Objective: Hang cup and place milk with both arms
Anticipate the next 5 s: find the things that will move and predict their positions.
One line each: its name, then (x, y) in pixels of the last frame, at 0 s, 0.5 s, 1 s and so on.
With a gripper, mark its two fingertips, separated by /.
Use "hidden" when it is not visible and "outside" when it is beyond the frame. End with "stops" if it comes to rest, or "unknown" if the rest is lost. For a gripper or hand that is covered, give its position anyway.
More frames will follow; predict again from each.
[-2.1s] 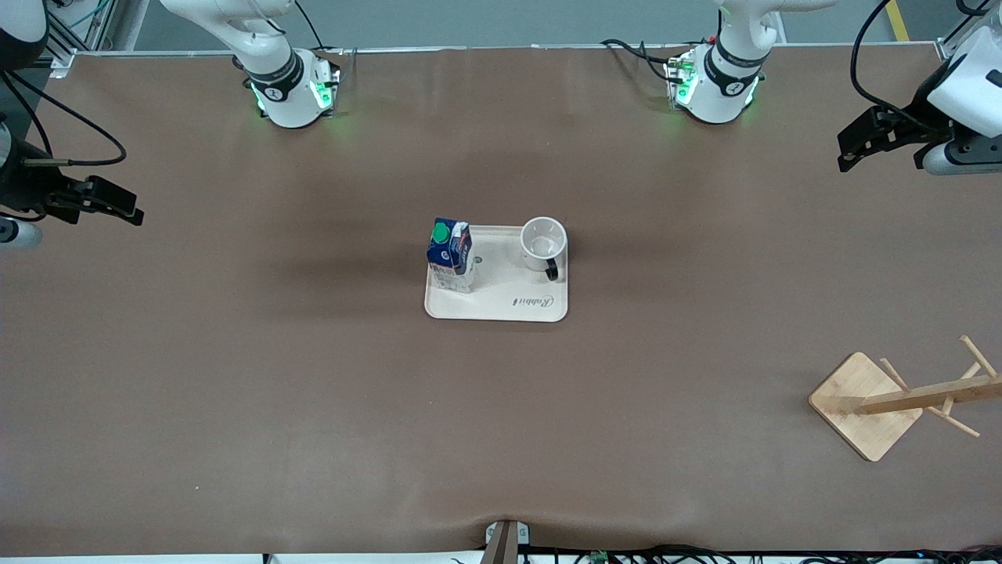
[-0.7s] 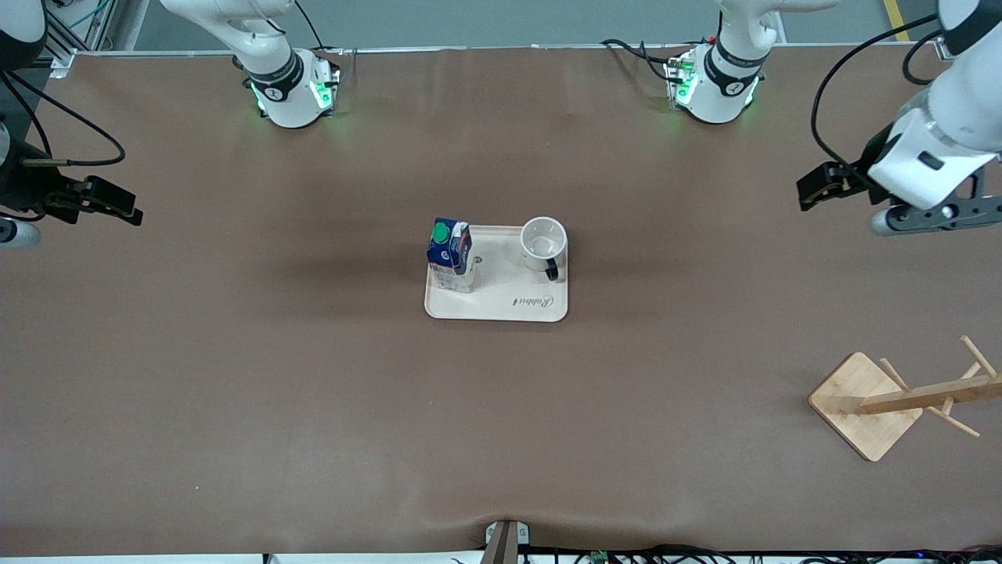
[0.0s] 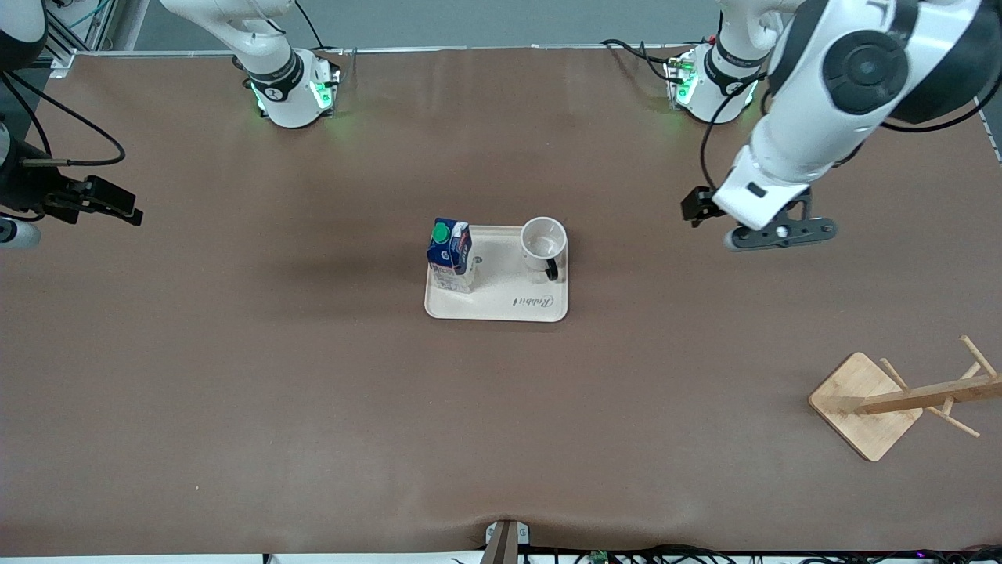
white smiley mug: (543, 246) (543, 246) (543, 246) (543, 246) (543, 246) (543, 246) (543, 246) (543, 246) (541, 247) (539, 256) (581, 278)
robot's left gripper: (695, 222)/(751, 216) (643, 236)/(694, 229) (613, 242)/(663, 235) (591, 245)/(638, 237) (565, 243)/(608, 235) (551, 240)/(585, 235) (545, 234)/(571, 230) (545, 238)/(567, 234) (548, 243)/(562, 240) (551, 248)/(553, 248) (587, 268)/(590, 268)
robot's right gripper: (79, 218)/(138, 219) (75, 217)/(135, 219) (75, 217)/(135, 219) (75, 217)/(135, 219) (74, 217)/(134, 219) (72, 217)/(132, 219) (75, 218)/(135, 219) (87, 226)/(146, 227) (120, 240)/(176, 239) (183, 244)/(233, 238) (244, 242)/(290, 229)

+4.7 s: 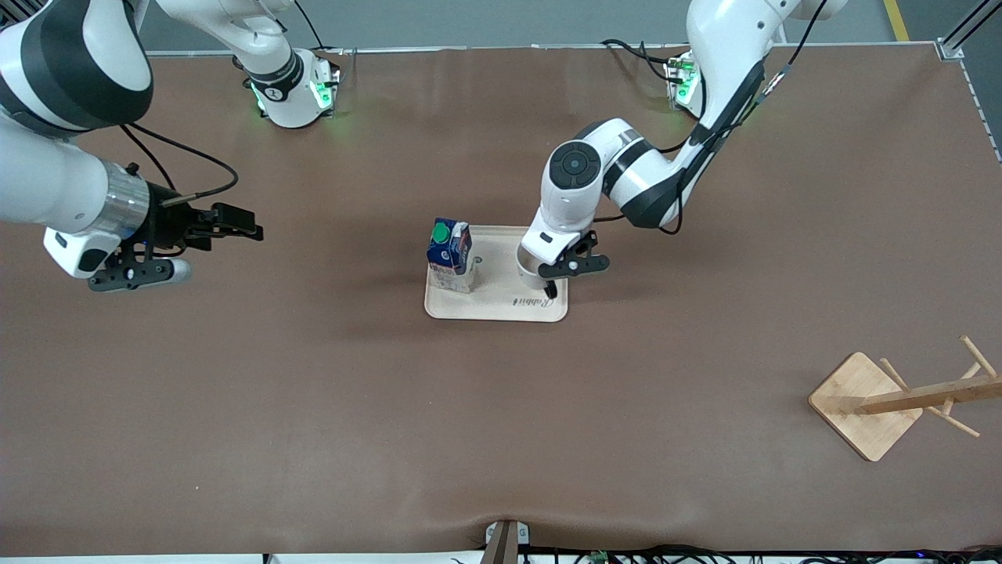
white smiley mug: (540, 263) (612, 289) (697, 288) (786, 276) (838, 274) (879, 275) (921, 277) (948, 284) (965, 284) stops
blue and white milk carton: (451, 255) (451, 255) (451, 255) (451, 255) (451, 255) (451, 255) (451, 255) (451, 255) (452, 257) (424, 264) (356, 274)
robot's left gripper: (556, 258)/(559, 257) (629, 282)/(632, 282) (724, 282)/(727, 282) (818, 271)/(822, 272) (881, 271)/(885, 272) (936, 270)/(940, 272) (959, 289)/(964, 292) (982, 302)/(986, 305) (1000, 301)/outside outside (996, 304)/(1000, 307)
robot's right gripper: (212, 244)/(260, 234) (274, 241)/(321, 225) (365, 229)/(413, 220) (409, 223)/(457, 220) (410, 237)/(457, 236) (410, 237)/(457, 240) (417, 236)/(463, 239) (424, 237)/(469, 241) (439, 239)/(468, 241) (435, 244)/(459, 246) (342, 247)/(369, 253)

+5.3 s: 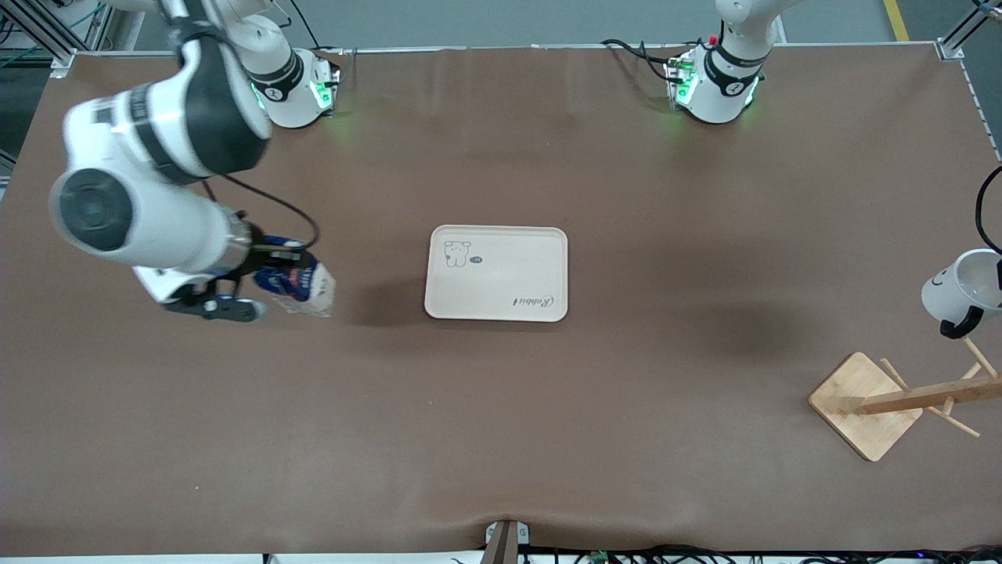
white smiley mug: (964, 291) (966, 298) (966, 304) (958, 328) (940, 370) (935, 370) (939, 359) stops
blue and white milk carton: (294, 279) (226, 281) (211, 280) stops
robot's left gripper: (1000, 308)/outside outside outside (1000, 330)/outside (986, 332)/outside (952, 317)/outside (932, 302)/(998, 317) (906, 276)/(973, 284) (912, 246)/(981, 244) (874, 218)/(947, 218) (848, 178)/(917, 179)
robot's right gripper: (272, 257)/(300, 261) (180, 264)/(207, 265) (172, 264)/(196, 262) (185, 259)/(208, 257) (176, 258)/(206, 256) (165, 251)/(208, 247) (132, 251)/(180, 246) (27, 280)/(92, 275) (17, 236)/(83, 230) (50, 207)/(111, 200) (26, 205)/(91, 199)

